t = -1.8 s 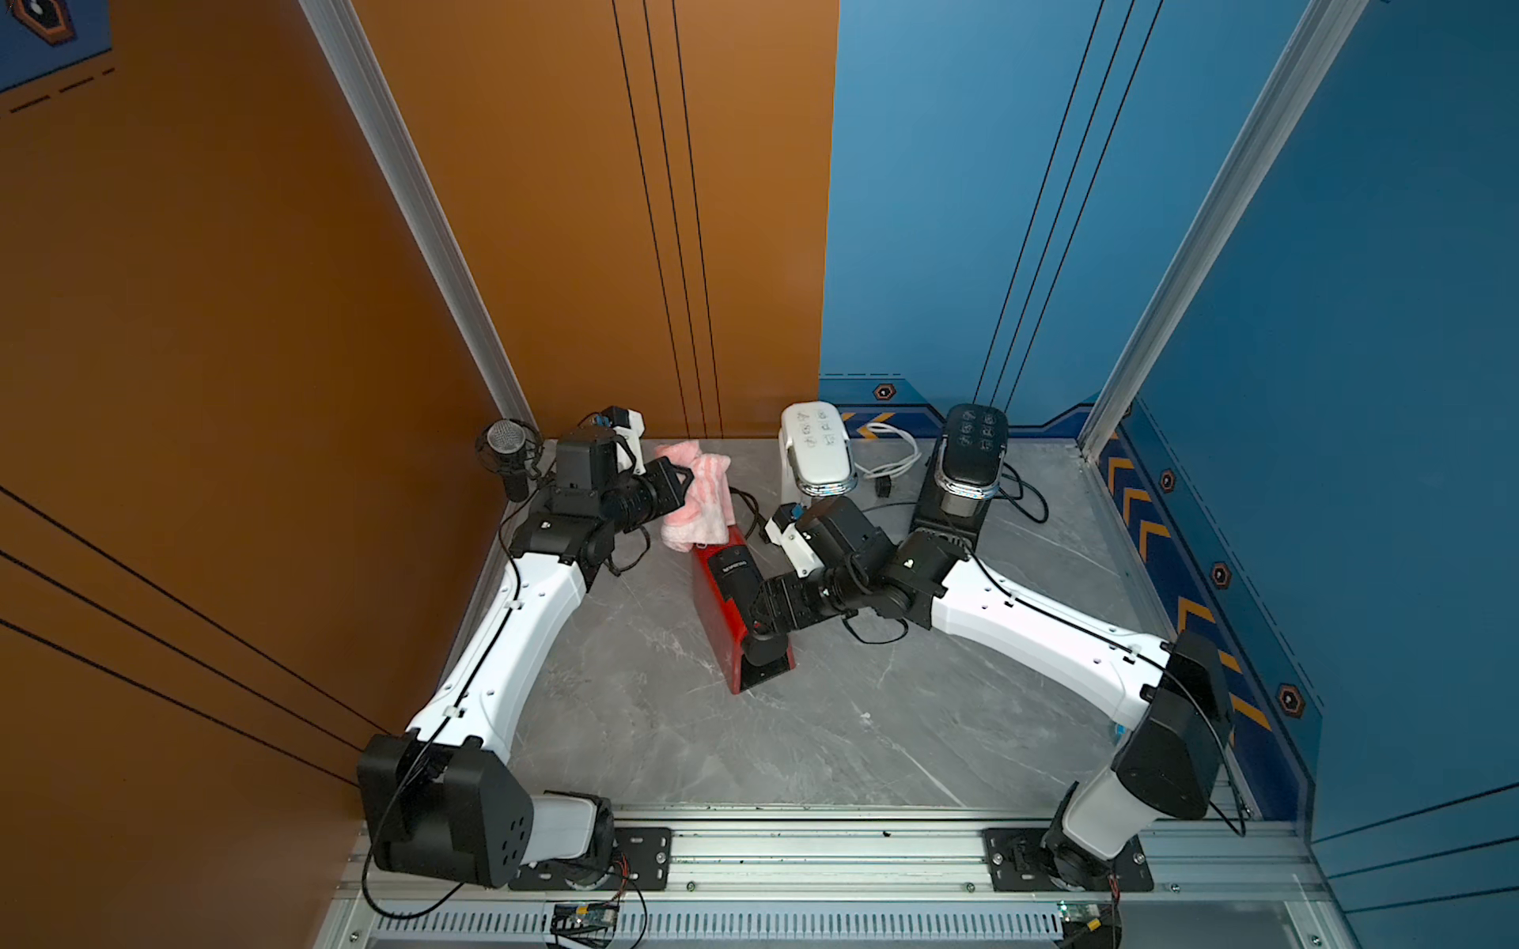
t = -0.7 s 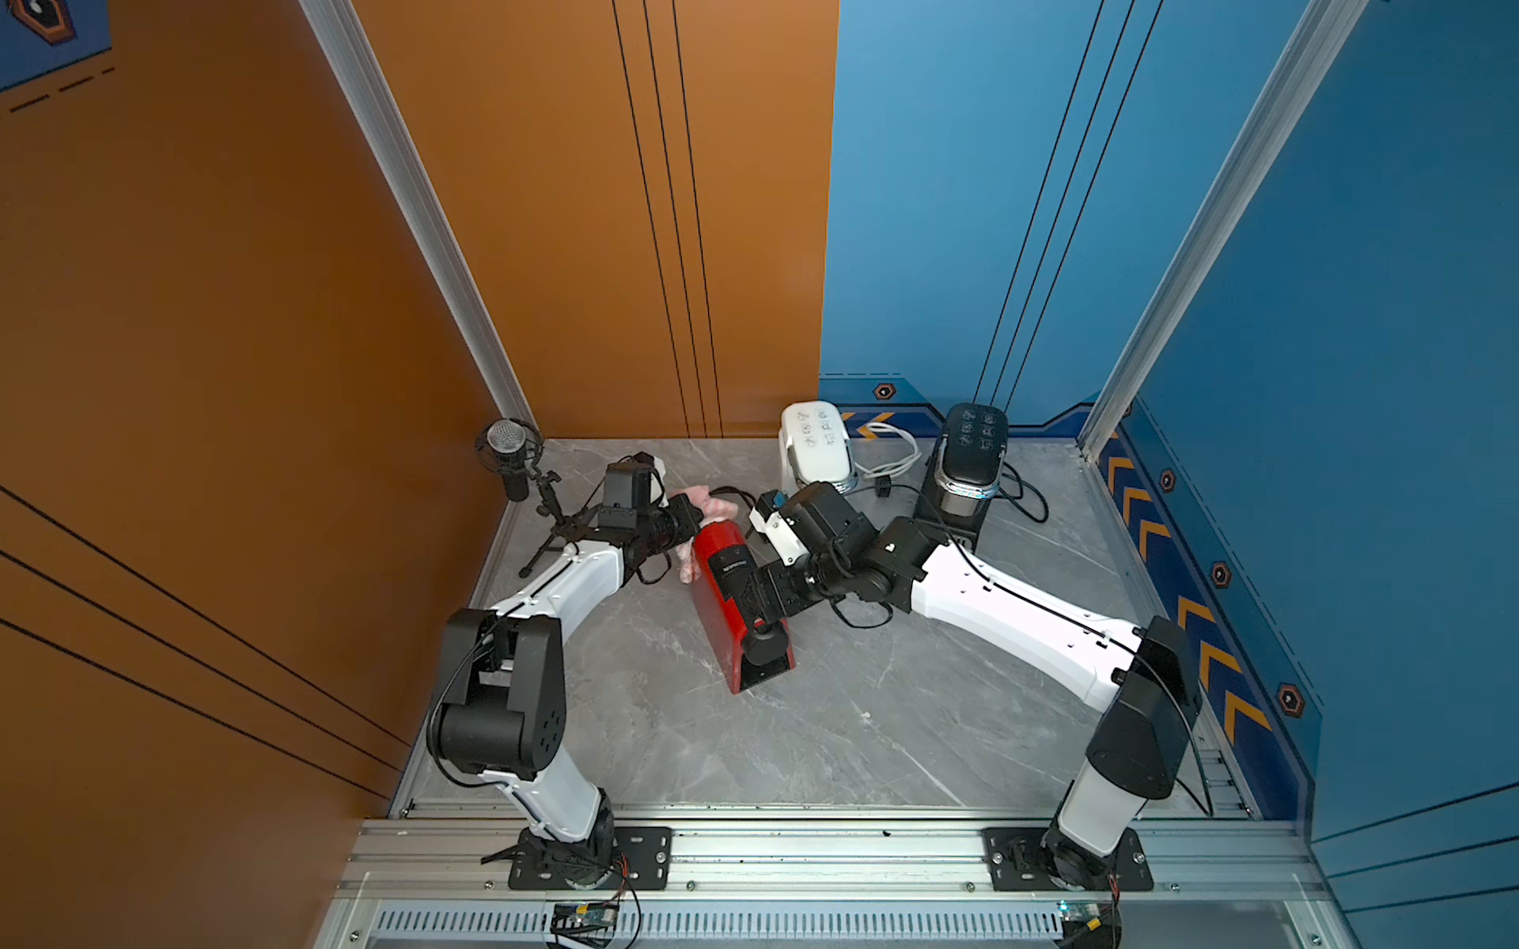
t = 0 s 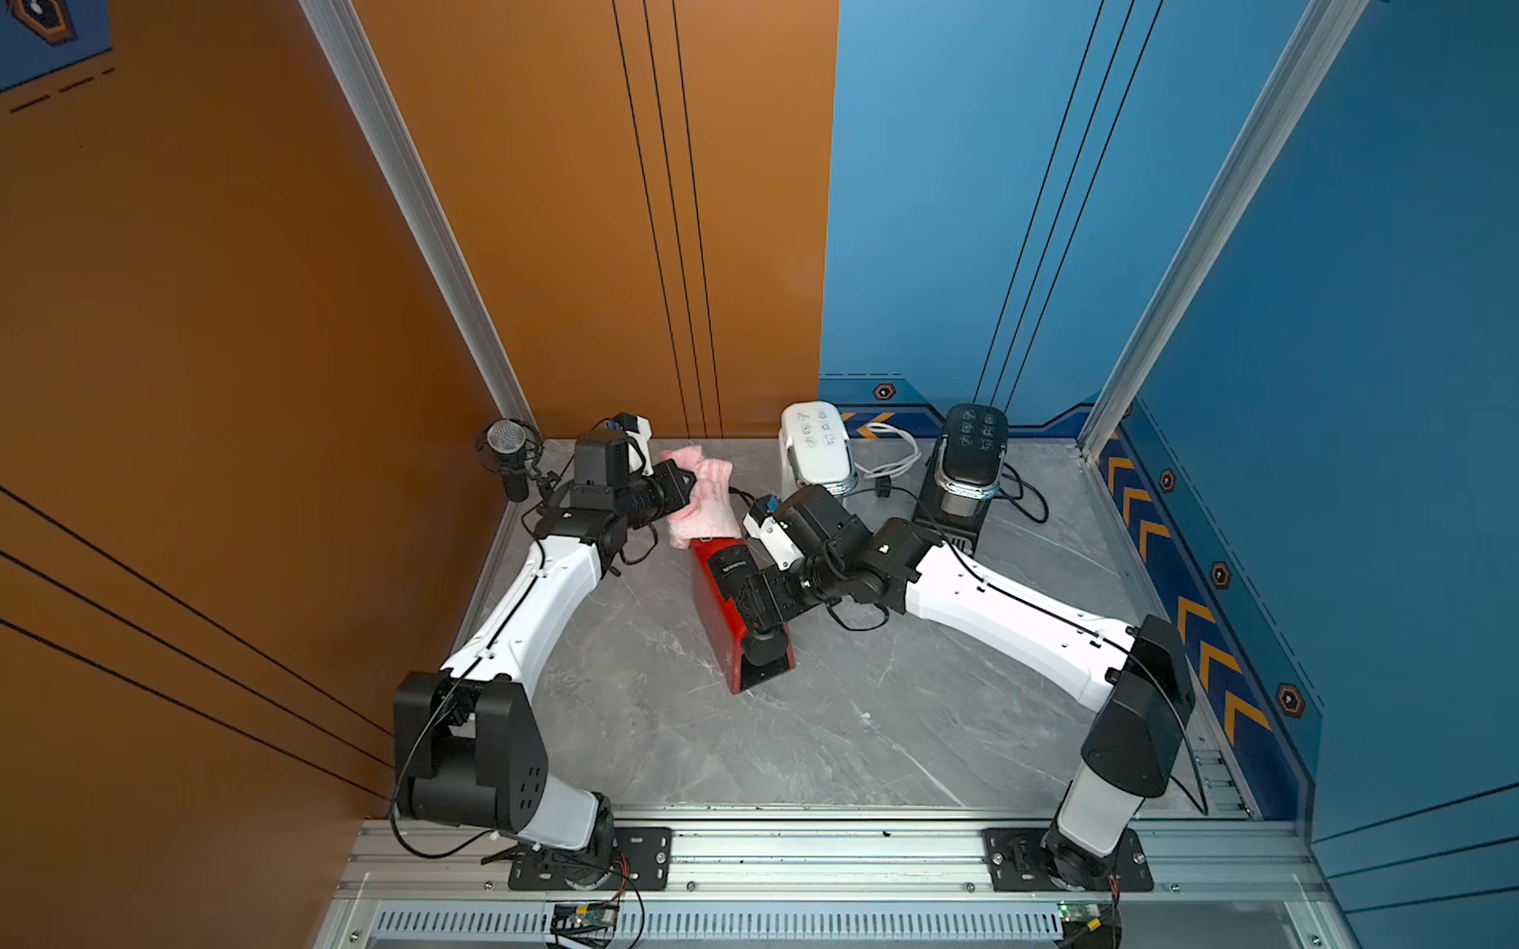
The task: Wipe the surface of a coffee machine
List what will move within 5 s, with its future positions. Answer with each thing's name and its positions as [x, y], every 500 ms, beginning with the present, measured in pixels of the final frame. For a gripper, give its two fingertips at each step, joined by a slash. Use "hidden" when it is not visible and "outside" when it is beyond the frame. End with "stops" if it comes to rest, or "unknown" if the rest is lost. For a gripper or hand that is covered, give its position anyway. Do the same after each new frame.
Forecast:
pink cloth: [700, 496] [698, 527] [686, 588] [688, 503] [691, 539] [698, 530] [705, 522] [708, 520] [703, 528] [695, 520] [699, 574]
robot's left gripper: [689, 480]/[693, 478] [687, 511]/[692, 509] [684, 557]/[689, 555] [672, 488]/[677, 486] [692, 525]/[697, 523] [688, 560]/[692, 558] [702, 483]/[706, 481] [702, 506]/[707, 504] [702, 514]/[706, 512] [684, 509]/[688, 506] [660, 550]/[666, 548]
robot's right gripper: [739, 605]/[779, 586] [736, 608]/[776, 587] [735, 605]/[775, 585] [729, 609]/[770, 588] [729, 609]/[770, 588] [730, 610]/[771, 589] [732, 608]/[773, 586] [734, 617]/[775, 595] [734, 618]/[775, 595] [734, 617]/[776, 594] [750, 572]/[791, 559]

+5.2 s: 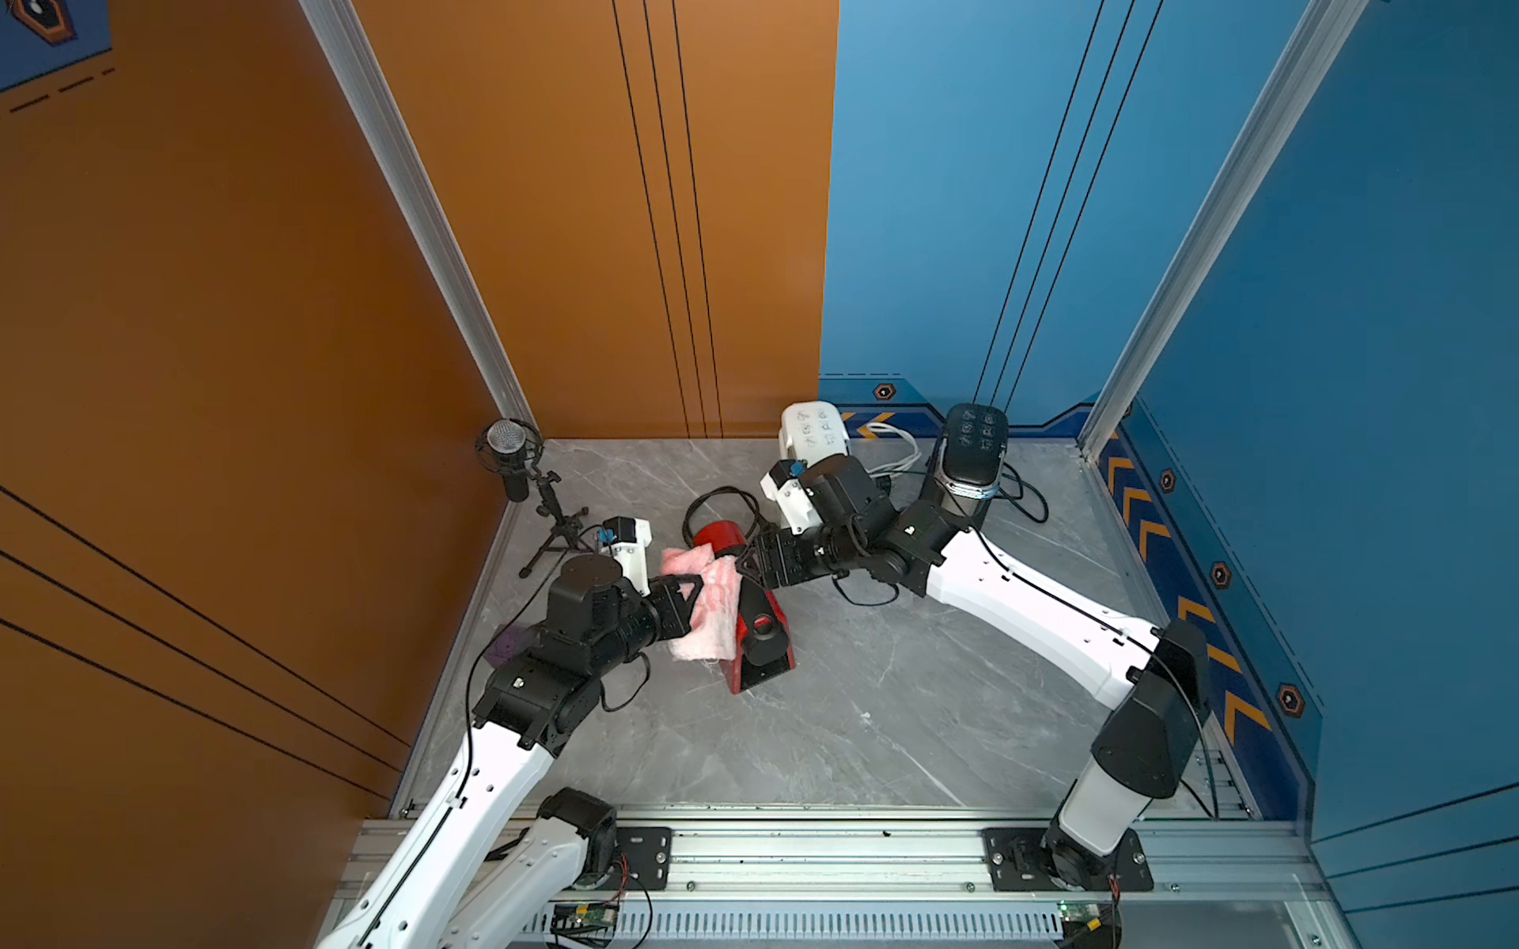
pink cloth: [703, 603] [698, 633] [695, 623] [692, 595] [694, 593] [695, 593] [699, 637] [708, 669] [698, 630] [659, 583] [663, 559]
robot's left gripper: [693, 581]/[698, 579] [686, 616]/[692, 614] [683, 634]/[689, 632] [679, 552]/[685, 550] [677, 623]/[683, 620] [687, 590]/[692, 588] [689, 619]/[695, 617] [693, 661]/[698, 659] [688, 601]/[694, 598] [642, 571]/[648, 568] [678, 506]/[682, 503]
robot's right gripper: [738, 566]/[777, 556] [726, 582]/[765, 572] [725, 581]/[763, 571] [731, 580]/[767, 572] [731, 581]/[766, 572] [737, 586]/[771, 578] [738, 586]/[773, 579] [733, 585]/[767, 578] [732, 586]/[767, 579] [769, 576]/[810, 571] [717, 569]/[750, 562]

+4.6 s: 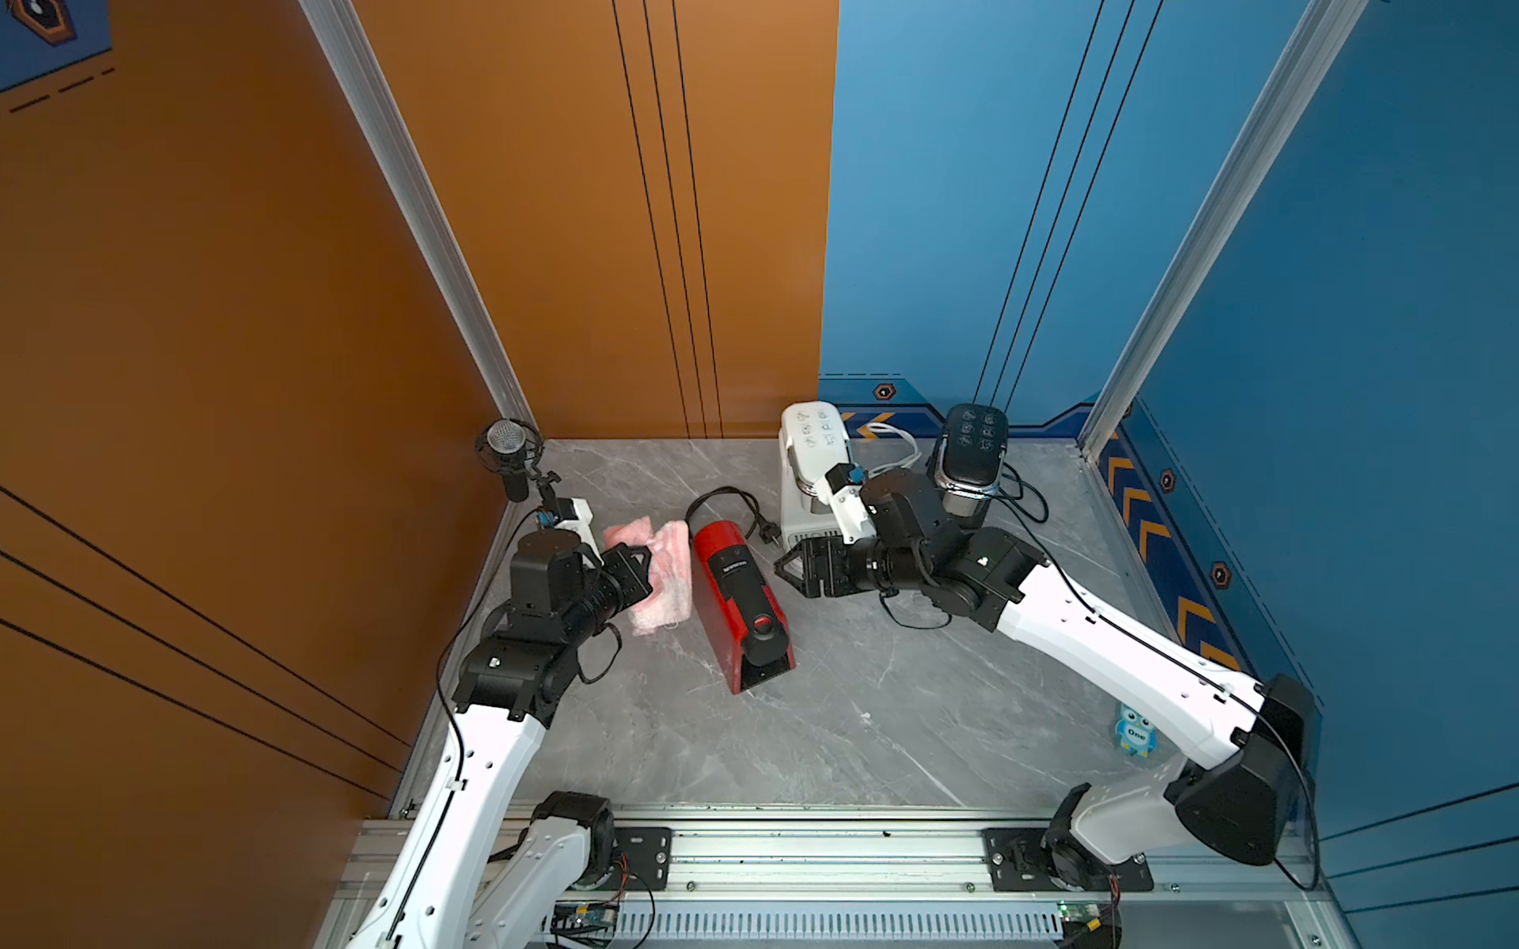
pink cloth: [650, 574] [666, 556] [683, 537] [697, 526] [707, 546] [797, 562] [795, 637] [762, 674] [769, 679] stops
robot's left gripper: [643, 555]/[648, 552] [686, 501]/[689, 498] [703, 507]/[704, 504] [699, 507]/[700, 504] [704, 531]/[715, 509] [691, 558]/[719, 527] [707, 579]/[758, 569] stops
robot's right gripper: [775, 568]/[815, 563] [710, 558]/[740, 554] [694, 532]/[709, 534] [688, 541]/[690, 542] [698, 560]/[701, 560] [783, 558]/[787, 557] [795, 660]/[800, 658] [747, 685]/[753, 682] [783, 665]/[788, 663] [761, 679]/[766, 677] [780, 688]/[785, 687]

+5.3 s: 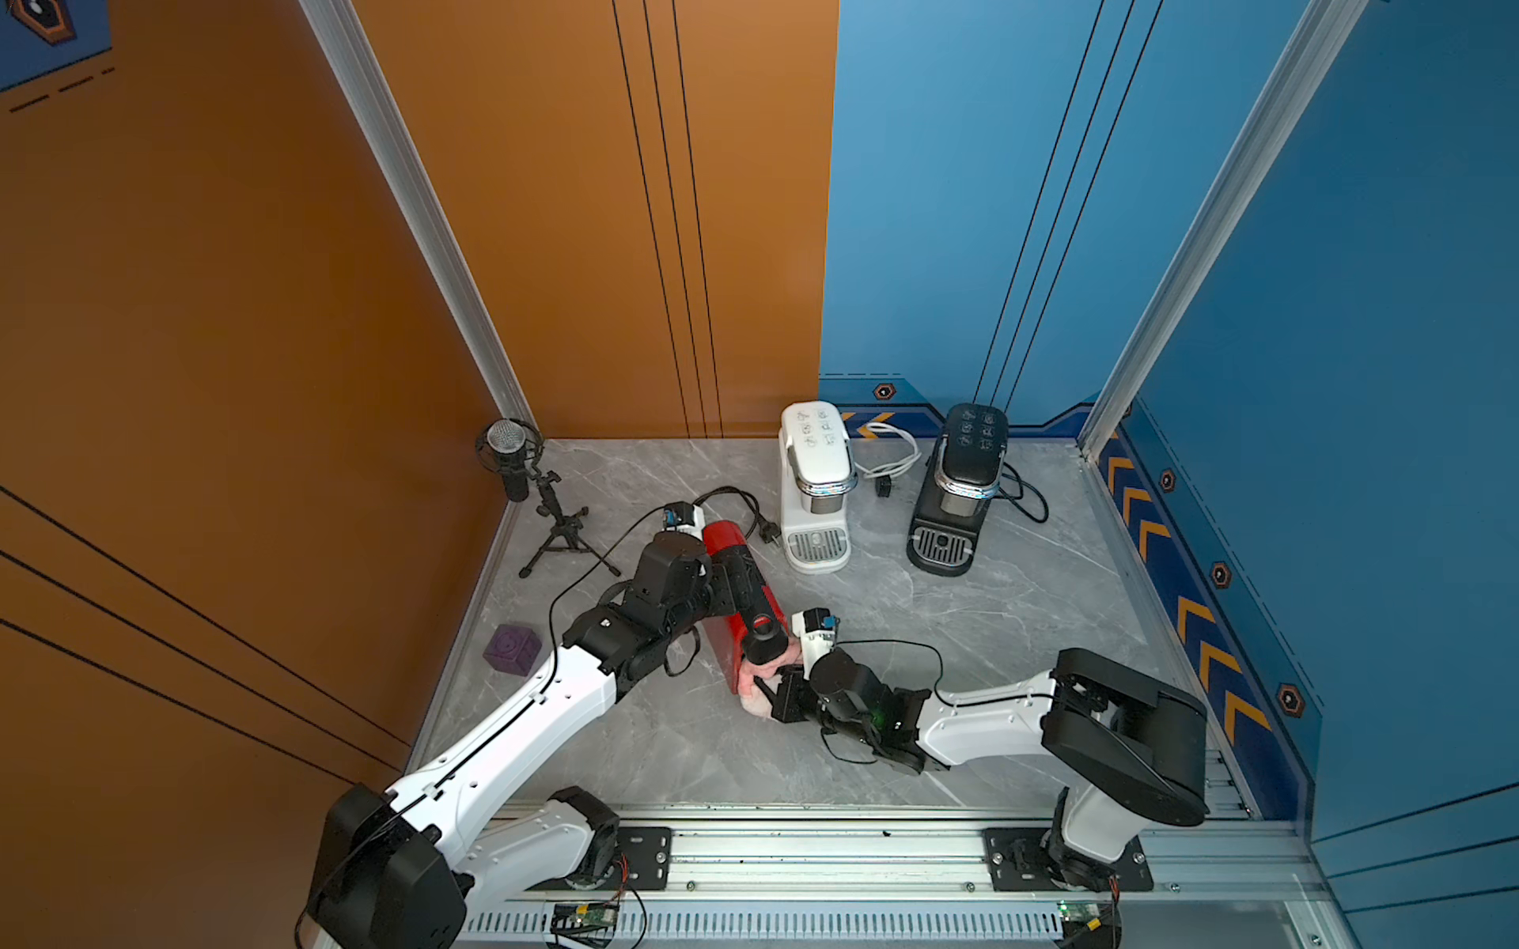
robot's left gripper: [703, 573]/[750, 567] [700, 575]/[746, 567] [700, 579]/[744, 568] [682, 588]/[725, 573] [667, 612]/[712, 597] [667, 614]/[719, 604] [674, 601]/[728, 594] [682, 578]/[741, 575] [695, 585]/[753, 585] [695, 591]/[751, 586] [684, 589]/[739, 581]

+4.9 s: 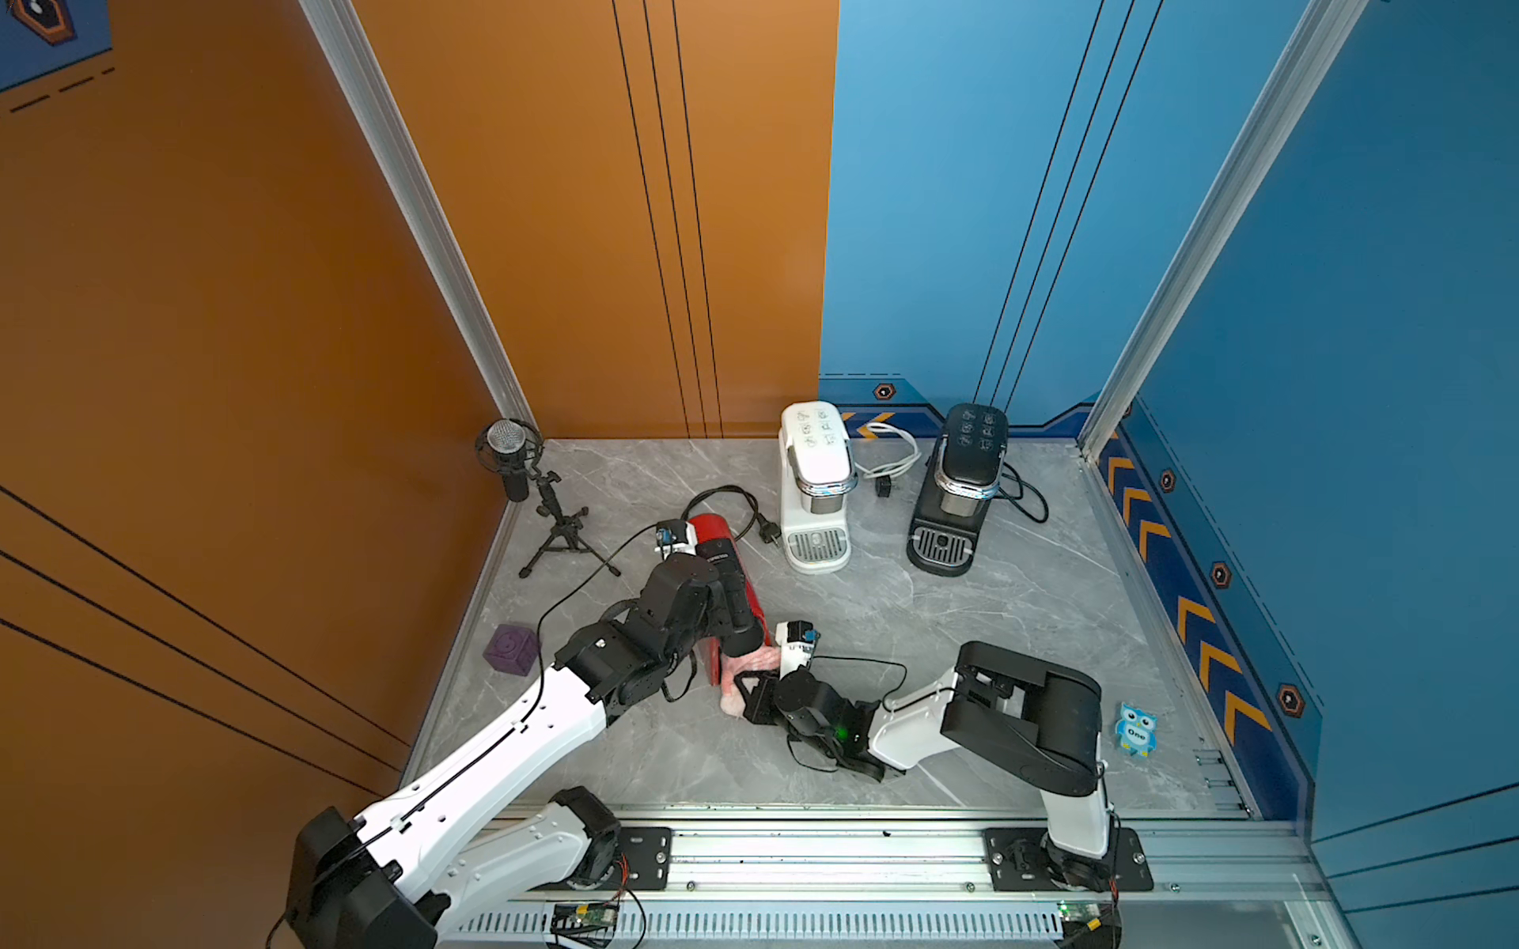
pink cloth: [752, 679] [800, 662] [791, 665] [794, 659] [791, 653] [777, 657] [766, 659] [755, 665] [742, 648] [735, 606] [764, 608]
red coffee machine: [726, 598] [724, 598] [724, 598] [723, 598] [718, 596] [709, 591] [702, 587] [699, 585] [697, 568] [691, 536] [684, 522]
robot's left gripper: [686, 590]/[741, 582] [673, 588]/[728, 578] [681, 585]/[735, 575] [663, 598]/[720, 588] [632, 627]/[688, 614] [644, 686]/[684, 671] [684, 692]/[684, 691] [685, 676]/[686, 675] [694, 655]/[695, 655] [693, 620]/[694, 619] [677, 606]/[678, 606]
robot's right gripper: [739, 676]/[743, 676] [786, 674]/[791, 674] [766, 666]/[771, 666] [790, 669]/[795, 669] [774, 669]/[779, 669] [758, 672]/[764, 672] [745, 670]/[750, 670] [740, 691]/[745, 692] [730, 659]/[735, 659] [721, 604]/[725, 605] [736, 605]/[741, 606]

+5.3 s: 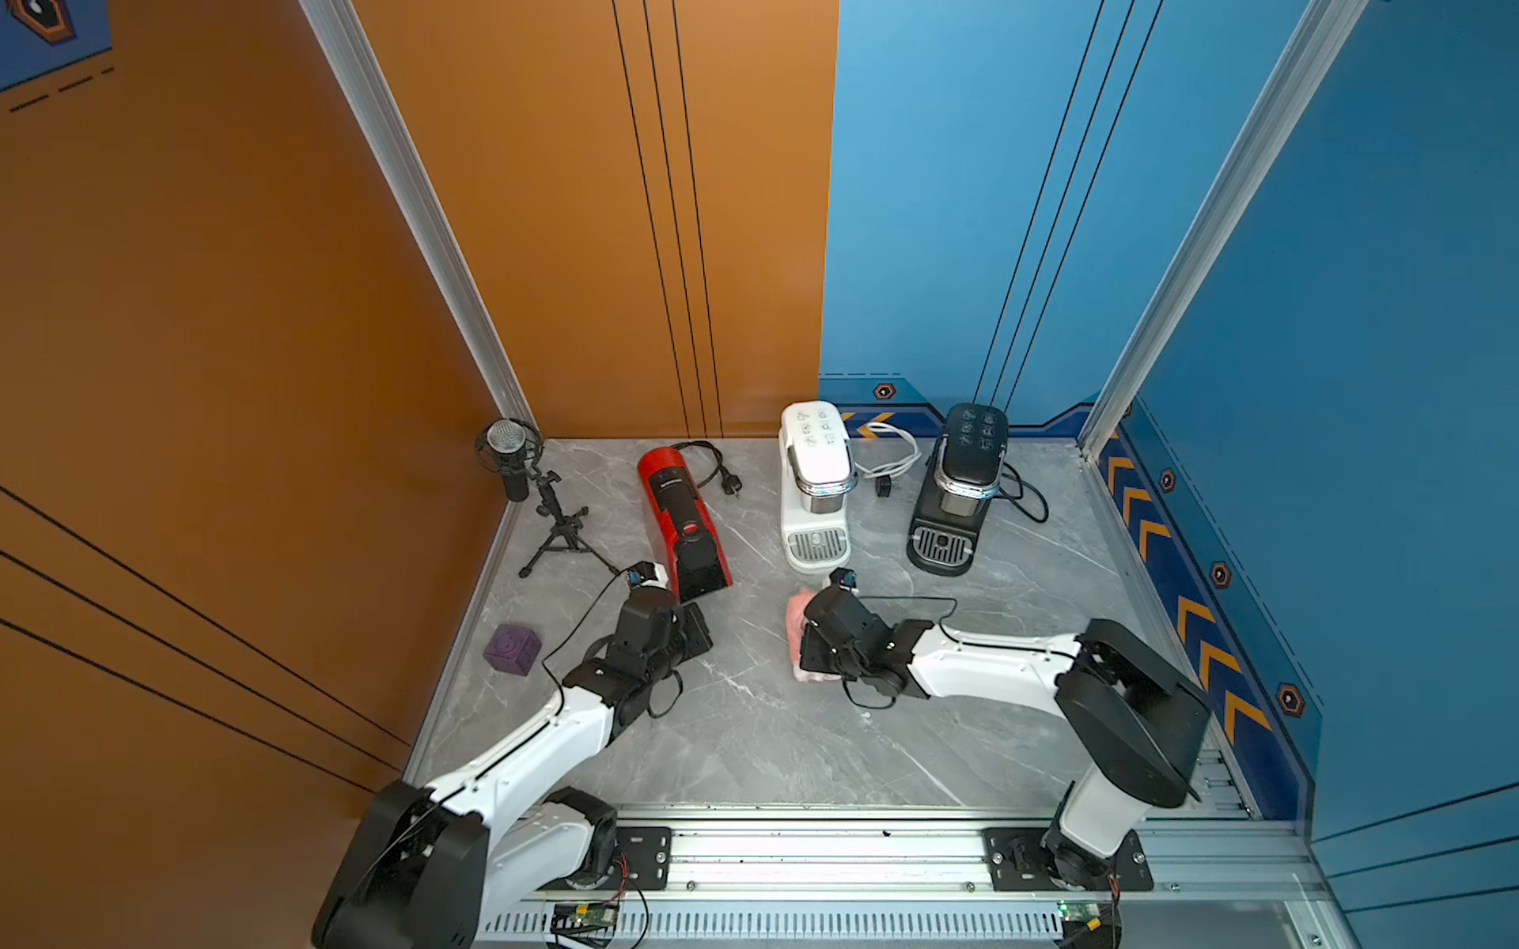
pink cloth: [814, 633] [910, 667] [963, 686] stops
white coffee machine: [814, 486] [814, 486] [814, 486] [814, 486] [814, 486] [814, 486] [814, 486] [815, 487] [817, 491] [819, 507] [821, 531]
robot's left gripper: [700, 617]/[701, 616] [768, 652]/[769, 652] [782, 638]/[792, 640] [768, 519]/[814, 512] [778, 470]/[817, 456] [774, 434]/[812, 421] [777, 423]/[815, 416] [780, 397]/[807, 396] [808, 405]/[828, 409] [812, 420]/[833, 425] [820, 447]/[843, 456]
robot's right gripper: [805, 643]/[811, 644] [923, 687]/[956, 701] [978, 695]/[1021, 724] [894, 527]/[940, 543] [844, 436]/[878, 456] [821, 422]/[853, 440] [821, 423]/[853, 437] [817, 427]/[847, 440] [820, 432]/[849, 445] [824, 447]/[852, 459] [821, 481]/[853, 492]

